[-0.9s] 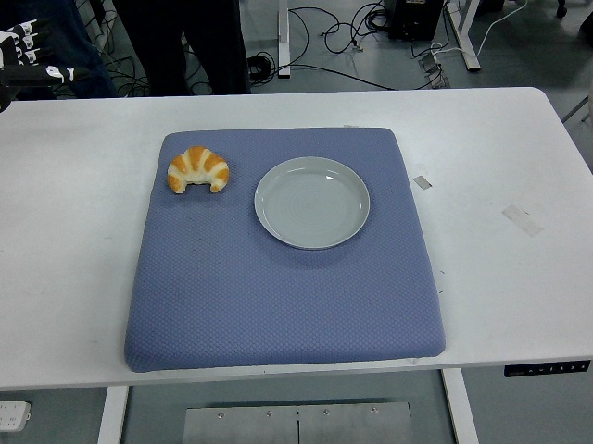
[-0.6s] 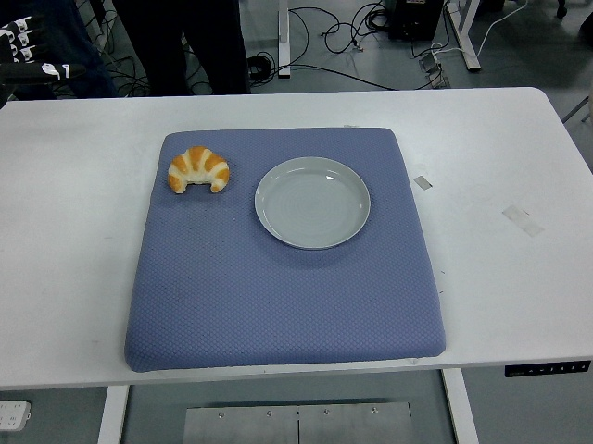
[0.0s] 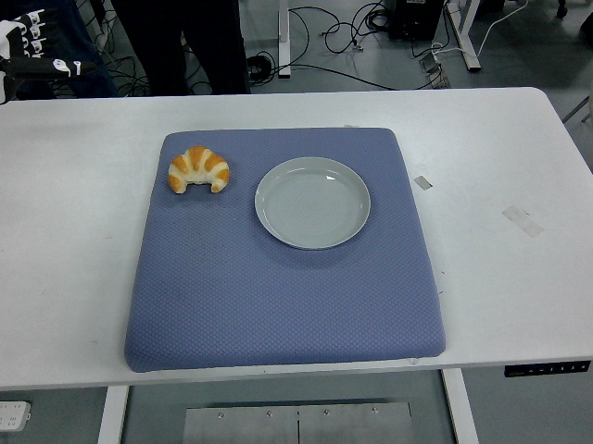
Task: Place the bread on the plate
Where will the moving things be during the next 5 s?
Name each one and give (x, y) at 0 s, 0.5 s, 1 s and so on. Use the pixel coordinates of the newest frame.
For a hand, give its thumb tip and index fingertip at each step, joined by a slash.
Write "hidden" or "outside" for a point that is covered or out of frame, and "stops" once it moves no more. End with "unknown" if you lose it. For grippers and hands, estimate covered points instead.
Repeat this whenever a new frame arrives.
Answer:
croissant: (198, 169) (198, 169) (198, 169) (198, 169) (198, 169) (198, 169) (198, 169) (198, 169) (198, 169) (197, 173) (204, 148)
black and white robot hand: (96, 67)/(57, 11) (145, 84)/(118, 17) (194, 118)/(182, 44) (209, 152)/(205, 79) (196, 174)/(197, 105) (188, 180)/(191, 113) (193, 183)/(199, 118) (200, 190)/(208, 130) (202, 191)/(212, 143) (206, 191)/(215, 157) (211, 165)/(221, 132)

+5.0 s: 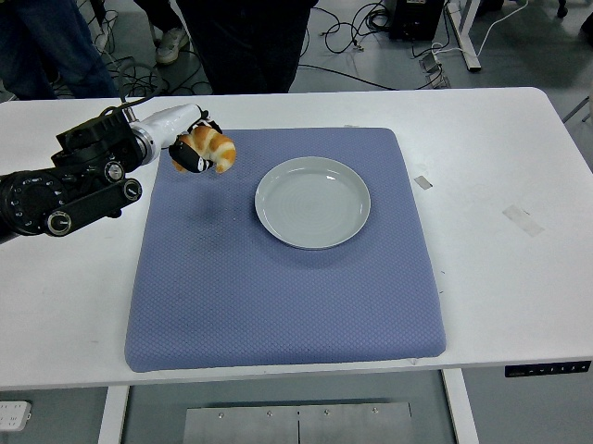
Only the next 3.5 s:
croissant: (204, 148) (271, 164) (311, 175) (306, 179) stops
black and white robot hand: (211, 165)/(221, 132) (275, 181)/(291, 149) (313, 192)/(333, 160) (308, 199)/(334, 147) (320, 157)/(333, 84) (244, 68)/(219, 15) (139, 24)/(100, 0) (118, 26)/(78, 0)

